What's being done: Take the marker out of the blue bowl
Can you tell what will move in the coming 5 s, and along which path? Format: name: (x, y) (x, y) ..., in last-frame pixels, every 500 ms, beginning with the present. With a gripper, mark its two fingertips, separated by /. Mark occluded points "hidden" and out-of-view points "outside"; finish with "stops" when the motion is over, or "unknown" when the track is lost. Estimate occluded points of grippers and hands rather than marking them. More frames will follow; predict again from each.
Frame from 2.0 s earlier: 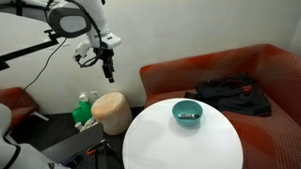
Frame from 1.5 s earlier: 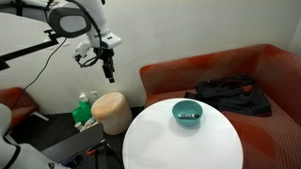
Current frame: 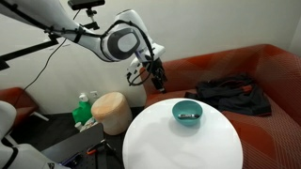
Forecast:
black and white marker: (189, 116) (189, 116) (189, 116) (189, 116) (189, 116) (189, 116) (189, 116) (189, 116) (189, 116) (189, 113) (189, 109)
gripper: (166, 92)/(166, 81) (173, 100)/(173, 89) (174, 103)/(175, 92) (175, 103)/(176, 92) (175, 107)/(177, 96) (182, 111)/(182, 100) (189, 116)/(188, 104) (192, 119)/(191, 108) (192, 120)/(192, 111) (193, 118)/(193, 115) (193, 115)/(193, 113)

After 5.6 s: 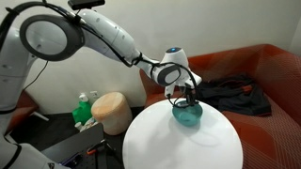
black and white marker: (189, 104) (187, 102) (189, 111) (189, 129) (183, 142) (182, 147) (185, 152) (189, 158) (191, 160) stops
gripper: (193, 106)/(193, 103) (192, 104)/(191, 101) (191, 110)/(191, 107) (197, 133)/(197, 129) (189, 147)/(187, 143) (189, 148)/(187, 143) (194, 155)/(191, 151) (193, 161)/(190, 156) (194, 163)/(191, 159) (194, 160)/(191, 157) (197, 159)/(191, 153)

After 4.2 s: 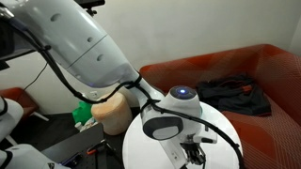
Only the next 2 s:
gripper: (194, 162)/(191, 158) (195, 159)/(192, 156) (199, 160)/(189, 150) (203, 158)/(188, 143) (201, 148)/(186, 133)

